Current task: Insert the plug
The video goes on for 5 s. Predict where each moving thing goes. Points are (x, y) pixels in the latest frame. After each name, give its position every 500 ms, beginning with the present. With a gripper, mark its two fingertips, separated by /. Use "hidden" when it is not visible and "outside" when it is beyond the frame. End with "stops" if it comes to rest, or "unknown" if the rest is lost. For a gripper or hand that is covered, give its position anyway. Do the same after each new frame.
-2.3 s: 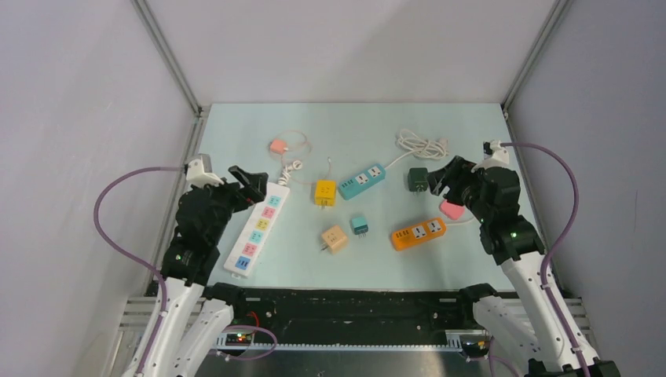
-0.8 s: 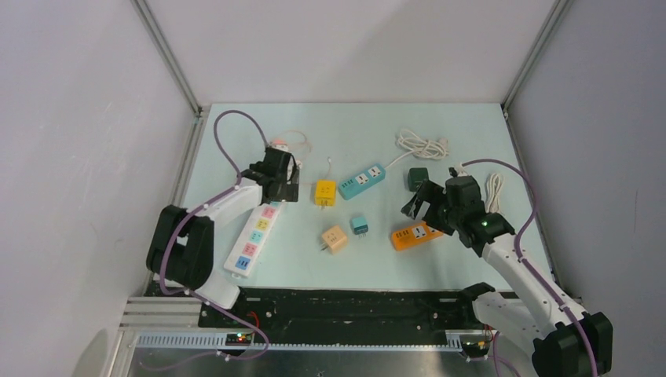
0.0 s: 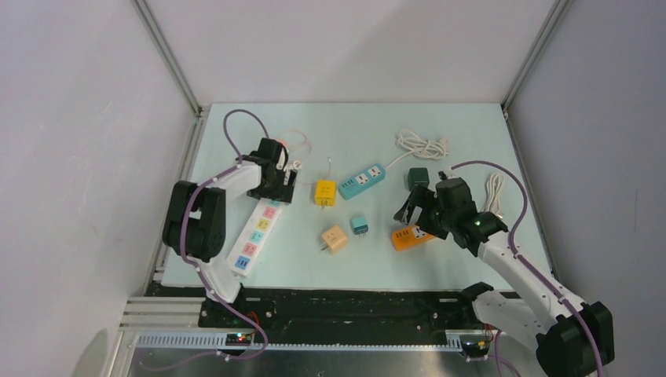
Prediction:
white power strip with colored sockets: (257, 230) (267, 228) (270, 224) (272, 220) stops
beige cube plug: (334, 240) (334, 240) (334, 240) (334, 240) (336, 239) (337, 237) (336, 237) (338, 223) (336, 207) (331, 192) (331, 189)
robot's left gripper: (263, 198)/(288, 203) (281, 194)/(303, 202) (283, 185)/(307, 197) (270, 168)/(300, 173) (320, 223)/(343, 241) (328, 227)/(350, 245) (324, 236)/(340, 249) (328, 223)/(343, 235) (334, 202)/(345, 219) (315, 183)/(332, 199) (322, 174)/(334, 194)
robot's right gripper: (396, 216)/(421, 226) (394, 215)/(417, 225) (390, 216)/(415, 226) (377, 226)/(403, 232) (371, 225)/(394, 230) (374, 226)/(398, 231) (376, 227)/(400, 232) (375, 222)/(398, 226) (374, 208)/(390, 203) (369, 184)/(387, 191) (354, 180)/(368, 201)

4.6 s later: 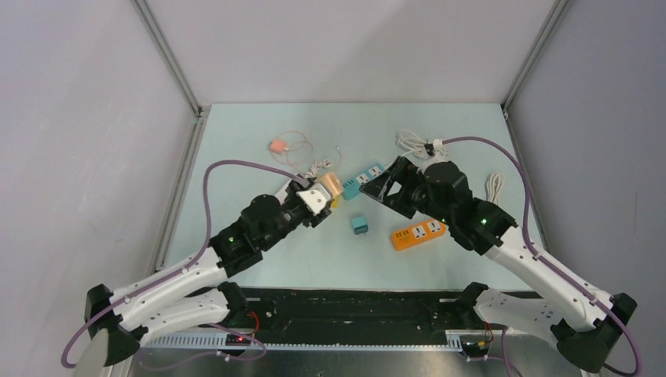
beige cube plug: (330, 186) (331, 191) (335, 198) (333, 198) (341, 188) (351, 174) (302, 196) (274, 211) (258, 223) stops
robot's left gripper: (318, 179)/(333, 197) (324, 177)/(334, 197) (330, 181)/(337, 202) (329, 181)/(337, 201) (320, 179)/(338, 210) (286, 187)/(317, 202) (211, 186)/(247, 182) (171, 192)/(208, 181) stops
robot's right gripper: (362, 186)/(382, 198) (346, 179)/(358, 202) (333, 182)/(342, 205) (334, 183)/(341, 203) (342, 176)/(348, 194) (348, 167)/(362, 170) (295, 195)/(309, 186) (261, 220)/(272, 206) (253, 233)/(263, 217) stops

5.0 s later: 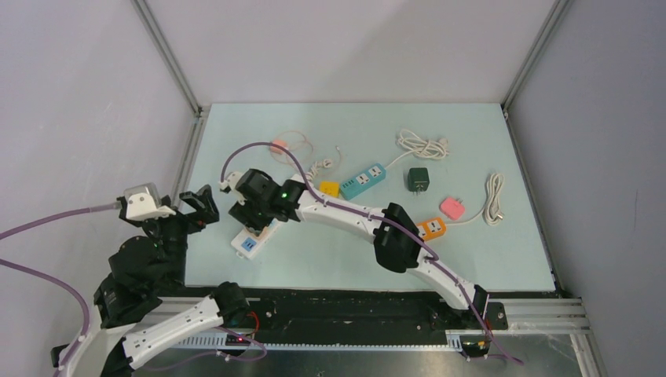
robot's right gripper: (251, 229)/(262, 214) (253, 231)/(264, 216) (251, 231)/(263, 217) (245, 231)/(257, 217) (245, 232)/(259, 219) (244, 231)/(259, 219) (248, 246)/(269, 228) (260, 253)/(281, 234) (240, 236)/(261, 217) (242, 236)/(263, 217) (247, 236)/(261, 223)

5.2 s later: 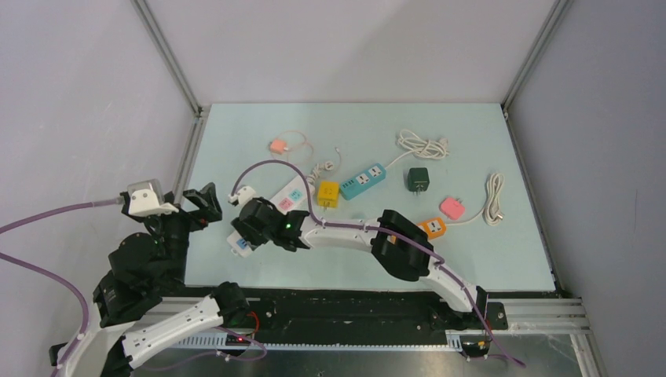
yellow cube plug: (328, 194) (328, 194) (328, 194) (328, 194) (328, 194) (328, 194) (328, 194) (328, 194) (329, 195) (327, 195) (314, 185)
robot's left gripper: (173, 190)/(212, 182) (175, 190)/(213, 181) (175, 190)/(213, 181) (176, 190)/(214, 181) (196, 184)/(234, 180) (264, 196)/(297, 196) (269, 199)/(298, 193) (251, 195)/(279, 186) (250, 198)/(278, 189) (254, 201)/(282, 194) (276, 195)/(301, 197)
robot's right gripper: (248, 238)/(262, 225) (248, 238)/(262, 225) (247, 237)/(262, 225) (246, 236)/(269, 216) (283, 236)/(306, 220) (338, 216)/(362, 212) (338, 203)/(361, 201) (315, 187)/(341, 190) (318, 195)/(340, 196) (321, 198)/(340, 198) (312, 186)/(328, 182)

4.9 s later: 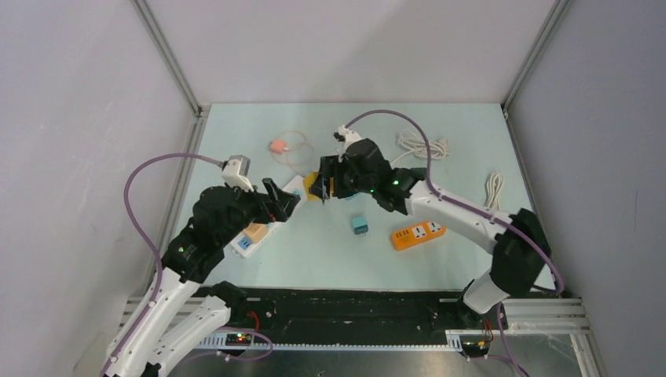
yellow cube plug: (315, 186) (307, 171) (309, 174) (307, 173) (314, 182) (318, 196) (317, 199) (316, 200) (312, 202) (291, 202) (273, 204)
robot's left gripper: (272, 196)/(298, 196) (298, 188)/(313, 195) (304, 183)/(311, 189) (310, 181)/(313, 186) (312, 187)/(315, 193) (312, 198)/(317, 209) (311, 212)/(315, 227) (310, 214)/(314, 230) (268, 178)/(291, 194) (225, 181)/(256, 176) (213, 187)/(244, 180)
robot's right gripper: (312, 189)/(329, 186) (307, 175)/(315, 170) (313, 180)/(312, 174) (311, 180)/(310, 174) (309, 183)/(310, 175) (314, 199)/(319, 185) (314, 218)/(318, 197) (315, 219)/(316, 205) (308, 204)/(319, 191) (285, 206)/(301, 193) (269, 208)/(284, 197)

